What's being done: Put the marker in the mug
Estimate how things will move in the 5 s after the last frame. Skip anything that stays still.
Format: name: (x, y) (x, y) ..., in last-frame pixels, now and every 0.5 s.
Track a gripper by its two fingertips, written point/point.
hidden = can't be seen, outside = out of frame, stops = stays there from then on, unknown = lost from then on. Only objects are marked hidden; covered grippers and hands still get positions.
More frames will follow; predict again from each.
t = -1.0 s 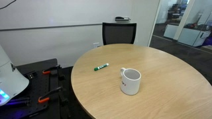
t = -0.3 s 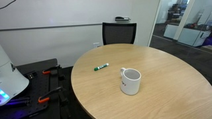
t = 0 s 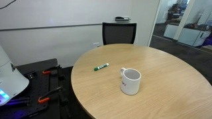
green and white marker: (101, 67) (101, 67) (101, 67) (101, 67) (101, 67) (101, 67) (101, 67) (101, 67) (101, 67) (102, 65) (103, 59)
gripper: outside (97, 16)/(89, 16) (101, 36)/(93, 33) (102, 42)/(94, 39) (101, 46)/(93, 43) (100, 56)/(93, 51) (103, 62)/(96, 57) (106, 65)/(99, 60) (106, 68)/(101, 63) (105, 67)/(103, 66) (104, 65)/(102, 63)

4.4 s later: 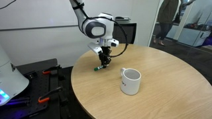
green and white marker: (101, 67) (103, 60) (104, 53) (108, 48) (115, 43) (121, 40) (129, 38) (133, 40) (134, 46) (135, 52) (134, 60)
gripper: (105, 68)/(103, 66) (104, 66)/(103, 65) (106, 56)/(105, 55) (114, 46)/(113, 45) (119, 41)/(118, 41) (128, 39)/(128, 39) (137, 35)/(138, 35) (134, 39)/(137, 38) (135, 42)/(137, 42) (135, 50)/(138, 49) (138, 61)/(141, 60)

